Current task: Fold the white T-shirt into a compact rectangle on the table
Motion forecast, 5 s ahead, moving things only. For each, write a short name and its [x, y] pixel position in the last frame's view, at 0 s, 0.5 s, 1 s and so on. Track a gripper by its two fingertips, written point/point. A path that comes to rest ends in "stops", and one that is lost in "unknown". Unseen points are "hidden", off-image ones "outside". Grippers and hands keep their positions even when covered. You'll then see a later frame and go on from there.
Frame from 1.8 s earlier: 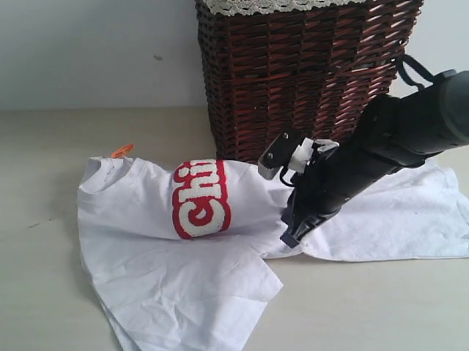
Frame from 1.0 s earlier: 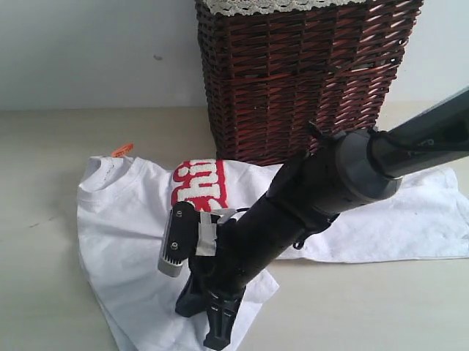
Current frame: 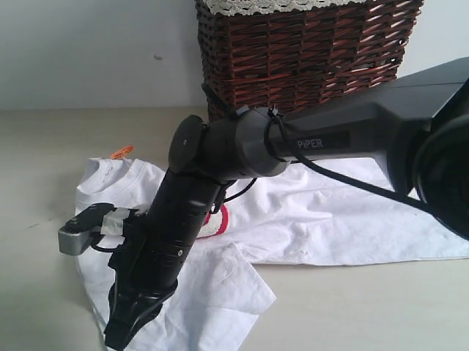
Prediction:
white T-shirt: [248, 233] [247, 234] [232, 257] stops
robot's right gripper: [111, 346]/[111, 346] [165, 322]/[165, 322] outside [69, 270]/[69, 269] [119, 201]/[125, 179] [160, 183]/[174, 159] [137, 133]/[141, 126] outside outside outside outside

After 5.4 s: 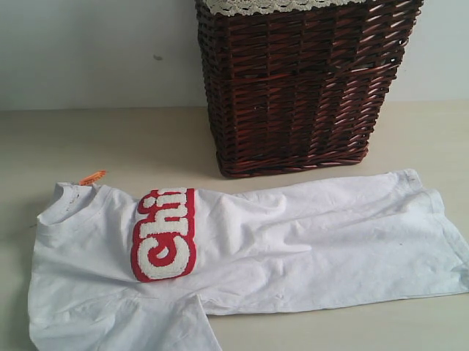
white T-shirt: [231, 258] [231, 258] [231, 258] [231, 258] [229, 253] [227, 249] stops
robot's left gripper: outside outside outside [73, 214]/[83, 235] [104, 205]/[105, 207] [87, 190]/[88, 191] [103, 151]/[107, 154] [41, 142]/[74, 158] [12, 332]/outside outside [82, 348]/outside

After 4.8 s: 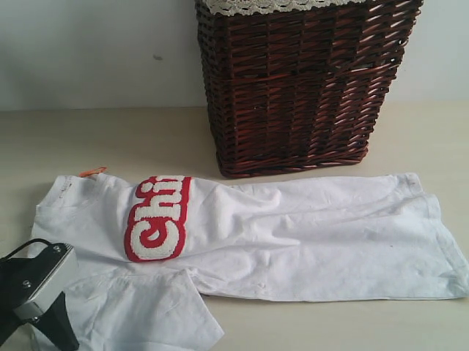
white T-shirt: [227, 249] [227, 252] [225, 258] [223, 260] [224, 262] [224, 265] [224, 265] [225, 264] [238, 257] [239, 249] [239, 249]
robot's left gripper: outside outside outside outside outside outside [87, 325]/[87, 326] [109, 292]/[109, 293] [96, 231]/[97, 231] [69, 246]/[79, 241] [53, 185]/[80, 193]

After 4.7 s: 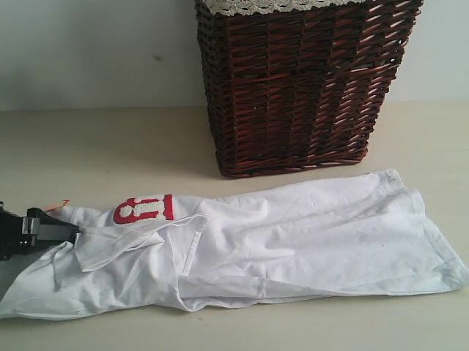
robot's left gripper: [52, 242]/[80, 235] [71, 174]/[79, 191] [26, 314]/outside [74, 327]/[73, 328] [88, 265]/[88, 265] [92, 207]/[93, 208] [119, 274]/[119, 274] [116, 285]/[116, 286] [54, 146]/[54, 146] [27, 253]/[30, 253] outside/[43, 261]

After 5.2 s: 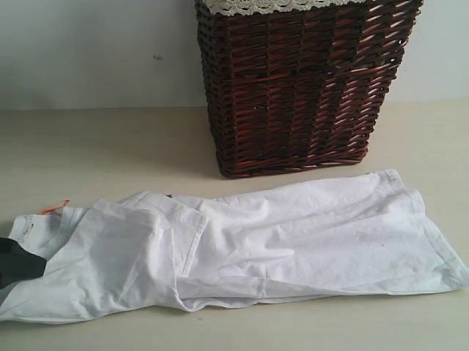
robot's left gripper: outside/[44, 268] outside/[47, 248] [9, 257]/[56, 256] [21, 261]/[42, 260] [38, 258]/[41, 258] [67, 244]/[70, 244] [67, 252]/[70, 252] [58, 259]/[79, 266] [55, 248]/[81, 242] [43, 256]/[74, 246] [29, 231]/[63, 222]

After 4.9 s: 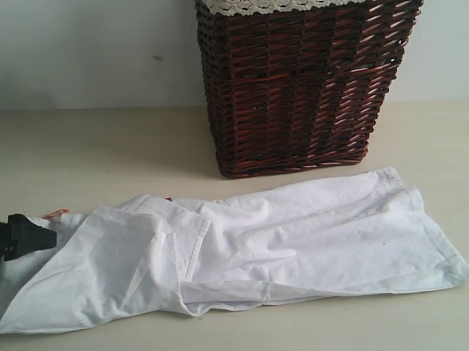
robot's left gripper: [21, 250]/[58, 241] [4, 205]/[42, 206] outside/[43, 231] outside/[34, 258] [7, 260]/[38, 259] [28, 263]/[33, 263] [53, 257]/[57, 256] [62, 249]/[65, 248] [49, 260]/[68, 256] [45, 264]/[63, 263] [48, 268]/[52, 268]

